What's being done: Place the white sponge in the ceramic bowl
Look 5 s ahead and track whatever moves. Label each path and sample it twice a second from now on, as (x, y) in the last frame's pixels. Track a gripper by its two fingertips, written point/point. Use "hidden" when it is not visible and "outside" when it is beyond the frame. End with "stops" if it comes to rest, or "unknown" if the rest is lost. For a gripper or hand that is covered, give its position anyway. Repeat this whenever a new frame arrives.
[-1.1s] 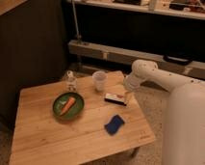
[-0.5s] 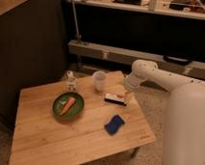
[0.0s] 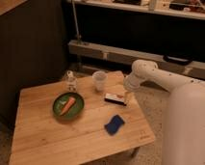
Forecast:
blue sponge: (114, 125) (114, 125) (114, 125) (114, 125) (114, 125) (114, 125) (114, 125) (114, 125) (115, 124) (115, 123) (113, 119)
robot's right gripper: (124, 101)/(116, 85) (124, 101)/(116, 85) (124, 101)/(116, 85) (124, 101)/(116, 85) (125, 102)/(116, 86) (129, 114)/(116, 96) (128, 125)/(114, 108) (121, 129)/(106, 114) (116, 126)/(107, 117) (114, 122)/(112, 121) (115, 116)/(114, 115)

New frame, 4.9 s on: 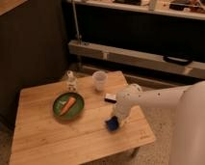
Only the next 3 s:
blue sponge: (115, 122) (107, 108) (97, 97) (74, 96) (60, 98) (64, 97) (72, 97)
robot's right gripper: (115, 119)/(114, 118) (113, 105)/(112, 104) (94, 93)/(93, 92) (71, 92)/(69, 91) (63, 100)/(51, 95) (73, 99)/(56, 89) (78, 101)/(61, 90)

